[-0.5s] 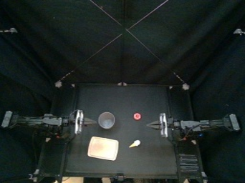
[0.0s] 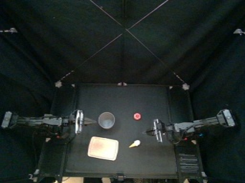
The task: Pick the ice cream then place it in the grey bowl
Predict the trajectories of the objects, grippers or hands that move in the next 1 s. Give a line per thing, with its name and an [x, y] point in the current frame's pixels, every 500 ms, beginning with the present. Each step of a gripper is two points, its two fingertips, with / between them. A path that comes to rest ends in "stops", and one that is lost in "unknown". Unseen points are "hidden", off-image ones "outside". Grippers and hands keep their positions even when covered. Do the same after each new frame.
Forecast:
right gripper: [142, 133]/[142, 133] [138, 144]/[140, 135] [137, 148]/[136, 141]

